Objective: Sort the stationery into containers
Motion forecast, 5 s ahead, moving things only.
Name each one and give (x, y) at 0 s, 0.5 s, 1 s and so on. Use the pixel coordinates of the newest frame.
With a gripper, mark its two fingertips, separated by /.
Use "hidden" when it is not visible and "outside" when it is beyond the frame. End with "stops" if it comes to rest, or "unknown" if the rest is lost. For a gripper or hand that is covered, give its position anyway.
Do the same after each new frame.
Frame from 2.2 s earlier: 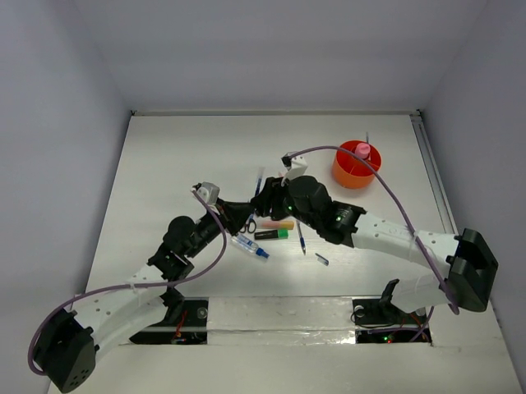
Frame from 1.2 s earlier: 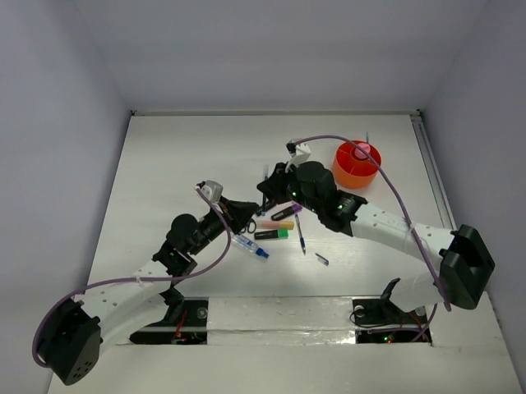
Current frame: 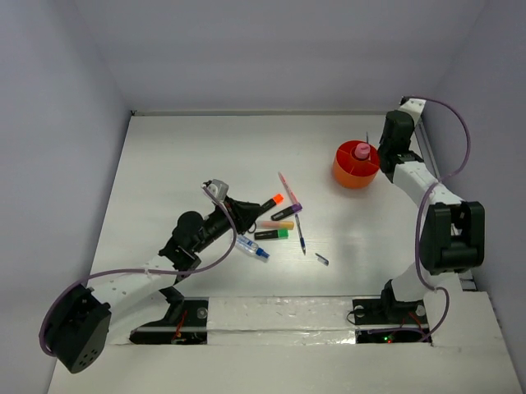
robot's left gripper: (259, 204)/(263, 206) (261, 207)/(264, 209) (262, 207)/(265, 209) (261, 206)/(264, 208) (262, 208)/(264, 209) (272, 213)/(273, 214) (274, 210)/(275, 211) (268, 205)/(269, 206) (250, 197)/(252, 198) stops
robot's right gripper: (398, 132)/(400, 132) (388, 132)/(389, 133) (383, 134)/(384, 134) (373, 142)/(383, 145) (384, 138)/(385, 139) (316, 199)/(317, 199) (297, 236)/(304, 235) (287, 194)/(295, 192) (280, 172)/(291, 168) (281, 178)/(285, 176) (284, 174)/(285, 174)

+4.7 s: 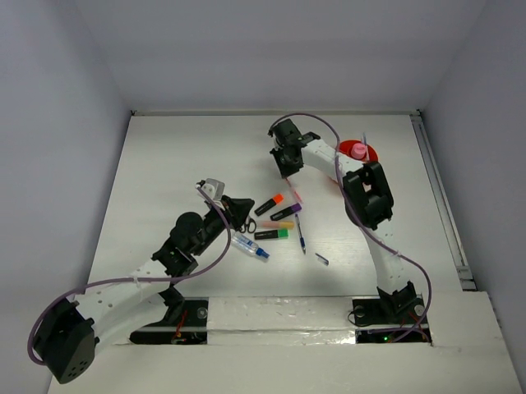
blue ballpoint pen: (366, 147) (366, 147) (366, 147) (366, 147) (367, 150) (371, 158) hidden (374, 163) stops
pink pen: (292, 187) (294, 181) (346, 154) (377, 141) (375, 148) (372, 154) hidden (369, 159) stops
blue ballpoint pen: (300, 234) (300, 234) (300, 234) (300, 234) (300, 234) (300, 234) (300, 234) (300, 234) (300, 234) (305, 232) (313, 229)
robot's right gripper: (283, 177)/(285, 176) (287, 166)/(288, 166) (378, 98)/(379, 98) (389, 117)/(390, 118) (386, 121)/(388, 121) (371, 123)/(377, 124) (363, 130)/(363, 130) (305, 217)/(312, 216) (296, 242)/(296, 242) (304, 242)/(304, 242) (309, 228)/(319, 226)

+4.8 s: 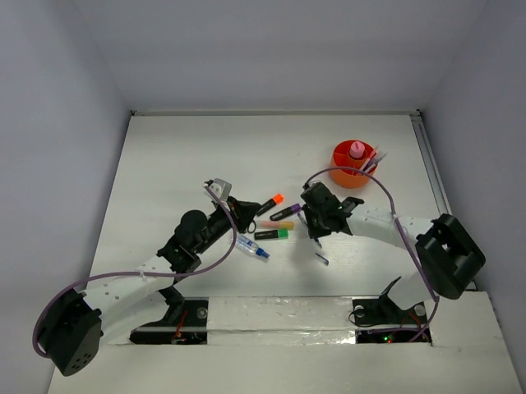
blue ballpoint pen: (310, 231) (318, 226) (326, 221) (318, 217) (303, 211) (293, 214) (285, 221) (270, 212) (247, 189) stops
robot's left gripper: (258, 203)/(260, 204) (259, 204)/(261, 204) (260, 204)/(261, 205) (261, 204)/(262, 205) (267, 209)/(270, 210) (268, 201)/(276, 204) (276, 203)/(280, 203) (272, 195)/(274, 195) (234, 171)/(236, 171) (234, 176)/(237, 177) (230, 176)/(233, 176)
robot's right gripper: (310, 233)/(313, 233) (319, 213)/(332, 212) (316, 217)/(328, 216) (325, 216)/(325, 216) (303, 199)/(303, 199) (288, 214)/(288, 214) (277, 217)/(277, 217) (274, 217)/(282, 213) (259, 221)/(261, 221) (250, 198)/(250, 208) (247, 185)/(246, 196)

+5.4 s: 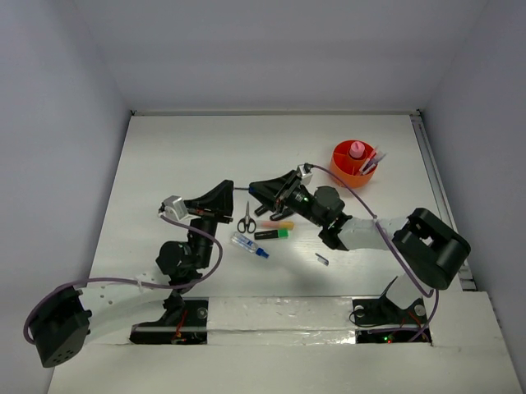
blue ballpoint pen: (242, 189) (250, 188) (258, 187) (259, 200) (260, 215) (257, 209) (254, 202) stops
blue pen cap: (322, 259) (322, 259) (322, 259) (322, 259) (322, 259) (322, 259) (322, 259) (322, 259) (321, 258) (312, 244) (307, 237)
robot's left gripper: (227, 179)/(230, 180) (222, 194)/(236, 195) (225, 202)/(242, 209) (252, 208)/(268, 219) (268, 215)/(270, 217) (260, 210)/(262, 212) (256, 200)/(258, 202) (255, 204)/(258, 205) stops
robot's right gripper: (249, 185)/(248, 189) (252, 182)/(252, 182) (263, 174)/(263, 174) (264, 197)/(264, 197) (263, 201)/(264, 201) (291, 188)/(300, 183) (315, 241)/(323, 240) (327, 264)/(327, 264) (329, 268)/(329, 268) (319, 252)/(319, 252) (312, 222)/(312, 222)

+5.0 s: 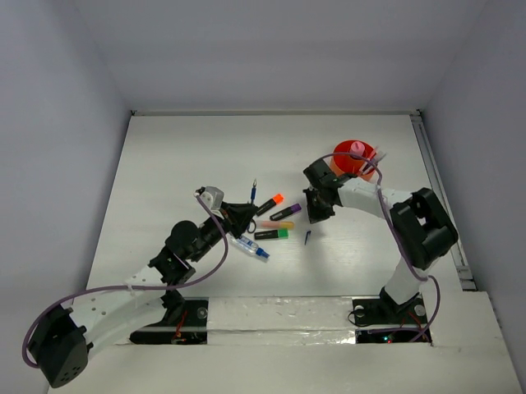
blue pen cap: (307, 237) (307, 237) (307, 237) (310, 239) (310, 239) (297, 196) (285, 182) (274, 180) (263, 177) (260, 179) (259, 181)
robot's left gripper: (254, 204)/(256, 206) (255, 205)/(257, 207) (254, 205)/(256, 206) (254, 205)/(256, 206) (254, 205)/(257, 206) (261, 209)/(263, 211) (264, 211)/(266, 213) (264, 213)/(266, 215) (259, 210)/(261, 212) stops
robot's right gripper: (312, 222)/(312, 222) (304, 224)/(313, 224) (304, 232)/(311, 232) (306, 233)/(311, 232) (308, 232)/(309, 232) (299, 186)/(301, 186) (282, 156)/(284, 157) (268, 161)/(269, 161) (265, 165)/(266, 165) (261, 169)/(262, 170) (261, 170)/(262, 170)

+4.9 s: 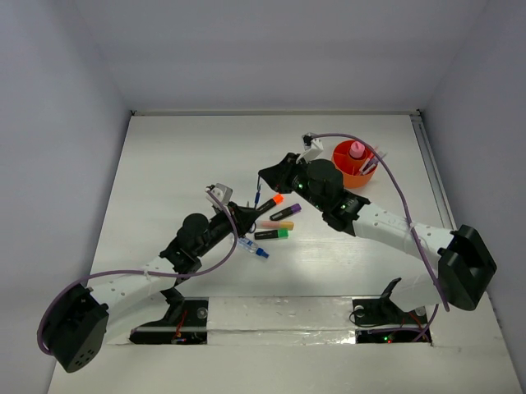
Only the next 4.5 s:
blue ballpoint pen: (256, 208) (256, 209) (256, 209) (254, 207) (252, 208) (248, 212) (248, 222) (243, 224) (246, 226) (249, 210)
blue pen cap: (259, 181) (259, 181) (260, 182) (256, 190) (255, 193) (250, 198) (251, 209) (241, 210) (244, 213) (245, 194)
robot's left gripper: (257, 209)/(259, 210) (258, 210)/(260, 211) (257, 209)/(259, 210) (256, 208)/(258, 209) (254, 209)/(256, 210) (250, 213)/(252, 214) (249, 223)/(252, 224) (245, 224)/(247, 225) (246, 226)/(248, 227) (253, 206)/(255, 208)
robot's right gripper: (261, 170)/(262, 170) (261, 169)/(262, 169) (261, 171)/(262, 171) (257, 179)/(258, 179) (254, 181)/(255, 181) (249, 187)/(250, 187) (252, 200)/(253, 200) (238, 201)/(239, 201) (241, 205)/(242, 205) (256, 202)/(271, 199)

